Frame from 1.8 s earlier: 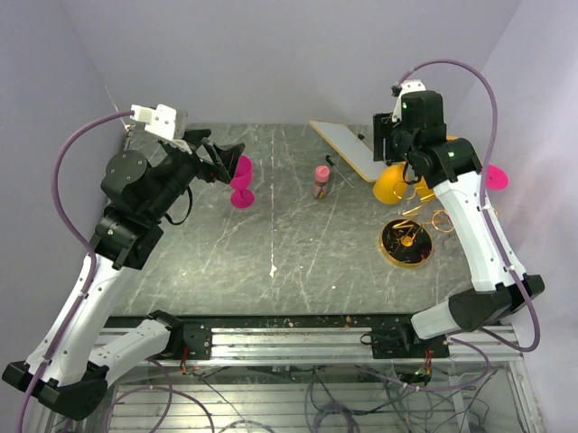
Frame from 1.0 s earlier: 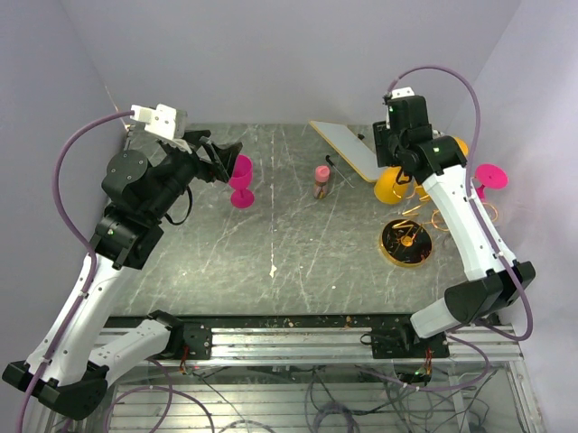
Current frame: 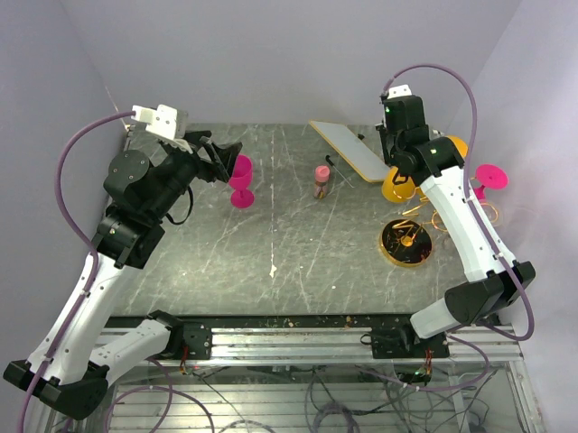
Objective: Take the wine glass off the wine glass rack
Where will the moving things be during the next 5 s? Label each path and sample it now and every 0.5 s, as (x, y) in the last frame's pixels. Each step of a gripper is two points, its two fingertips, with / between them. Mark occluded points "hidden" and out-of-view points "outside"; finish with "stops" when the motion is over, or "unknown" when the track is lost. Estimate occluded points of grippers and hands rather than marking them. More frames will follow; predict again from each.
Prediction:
yellow plastic wine glass: (408, 177) (408, 176) (406, 177) (400, 178) (395, 176) (391, 175) (390, 174) (396, 174) (404, 173) (406, 167) (388, 146)
robot's right gripper: (396, 150)/(398, 150) (389, 153)/(410, 147) (388, 156)/(409, 151) (395, 154)/(402, 152) (398, 152)/(403, 150) (402, 152)/(406, 150) (410, 150)/(410, 149) (416, 147)/(417, 147) (421, 153)/(421, 153) (424, 147)/(424, 146) (414, 125)/(414, 125)

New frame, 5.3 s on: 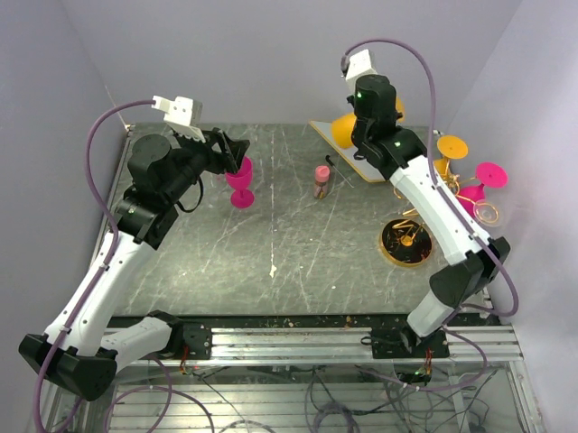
yellow plastic wine glass: (365, 124) (321, 143) (313, 167) (315, 174) (313, 177) (295, 205) (252, 211) (206, 207) (177, 203) (179, 199) (182, 195)
robot's left gripper: (220, 133)/(247, 140) (199, 147)/(229, 152) (225, 159)/(246, 160) (261, 178)/(274, 176) (274, 183)/(281, 182) (263, 206)/(263, 206) (214, 238)/(214, 238) (166, 214)/(166, 214) (164, 198)/(164, 198) (169, 194)/(169, 194) (162, 198)/(171, 188)
robot's right gripper: (386, 101)/(387, 101) (364, 135)/(365, 135) (351, 165)/(351, 165) (363, 163)/(364, 163) (357, 168)/(357, 168) (351, 169)/(365, 169) (359, 167)/(377, 167) (364, 168)/(382, 169) stops

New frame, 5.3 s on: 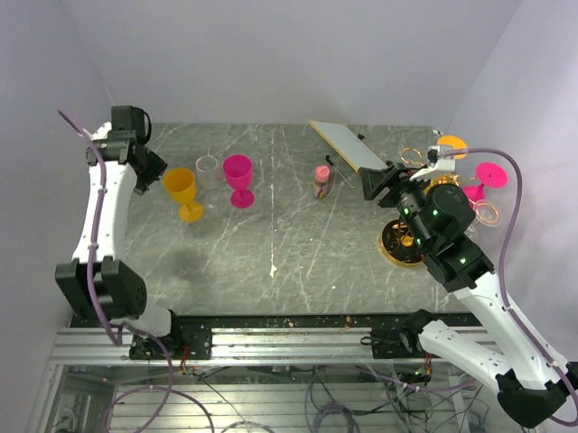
yellow plastic wine glass: (438, 170) (438, 170) (438, 170) (438, 170) (438, 170) (438, 170) (438, 170) (435, 165) (431, 158) (423, 152) (423, 157)
robot's left gripper: (148, 188)/(161, 174) (152, 145)/(179, 129) (189, 103)/(217, 104) (209, 119)/(240, 131) (214, 128)/(247, 140) (214, 129)/(247, 141) stops
robot's right gripper: (362, 167)/(380, 168) (356, 169)/(375, 169) (383, 172)/(405, 172) (396, 153)/(421, 154) (435, 132)/(458, 136) (430, 142)/(451, 143) (434, 147)/(454, 149) (438, 145)/(446, 146) (445, 141)/(447, 141) (451, 137)/(452, 137) (451, 141)/(452, 141)

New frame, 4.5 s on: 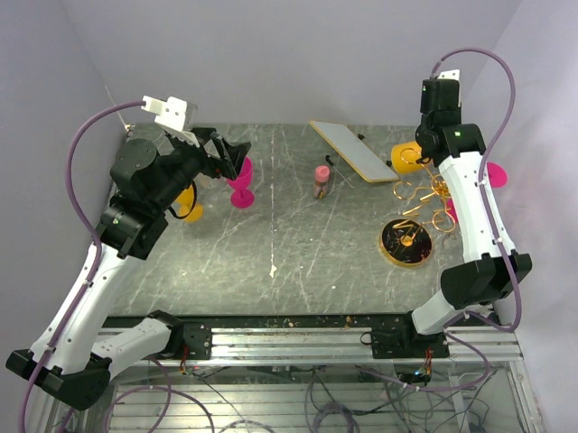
yellow plastic wine glass: (423, 152) (423, 157) (425, 162) (430, 167) (434, 173) (440, 162) (447, 151) (437, 128) (388, 101) (315, 103) (306, 131)
robot's left gripper: (216, 130)/(249, 142) (218, 131)/(251, 144) (218, 132)/(251, 144) (219, 132)/(252, 145) (223, 133)/(255, 146) (226, 135)/(258, 148) (227, 135)/(259, 148) (226, 135)/(258, 148) (224, 135)/(256, 147) (186, 142)/(222, 147) (204, 162)/(229, 164)
robot's right gripper: (451, 137)/(452, 137) (451, 142)/(452, 141) (456, 148)/(457, 148) (452, 152)/(453, 152) (456, 156)/(457, 155) (462, 151)/(463, 151) (466, 137)/(467, 137) (463, 113)/(464, 113) (385, 81)/(385, 80) (366, 110)/(367, 110) (348, 152)/(349, 152)

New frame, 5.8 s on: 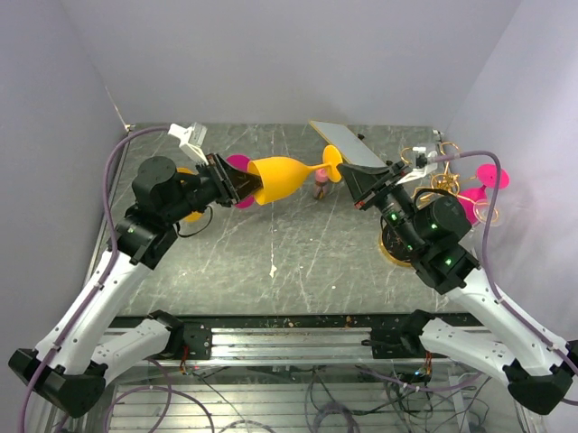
yellow plastic wine glass: (293, 177) (262, 195) (227, 215) (196, 232) stops
robot's left gripper: (263, 180)/(265, 179) (239, 218)/(239, 218) (193, 241)/(193, 241) (179, 239)/(181, 237) (158, 226)/(187, 208) (171, 146)/(200, 132) (205, 107)/(233, 107) (238, 134)/(267, 147) (246, 146)/(276, 163) (241, 143)/(272, 160) (241, 143)/(272, 159)
robot's right gripper: (341, 164)/(342, 163) (332, 169)/(361, 165) (329, 162)/(361, 165) (344, 158)/(376, 169) (353, 160)/(385, 169) (339, 159)/(374, 164) (352, 145)/(392, 146) (442, 130)/(479, 150) (494, 185)/(518, 218) (484, 199)/(504, 230) (496, 209)/(511, 237)

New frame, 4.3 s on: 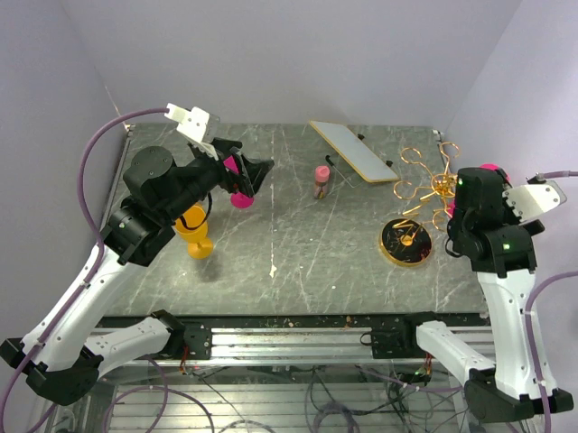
robot's right gripper: (485, 194)/(506, 225) (493, 208)/(510, 236) (494, 206)/(509, 233) (491, 209)/(503, 233) (496, 214)/(501, 225) (500, 218)/(502, 222) (500, 217)/(501, 220) (499, 214)/(499, 217) (502, 211)/(502, 213) (503, 207)/(504, 208) (501, 201)/(501, 202)

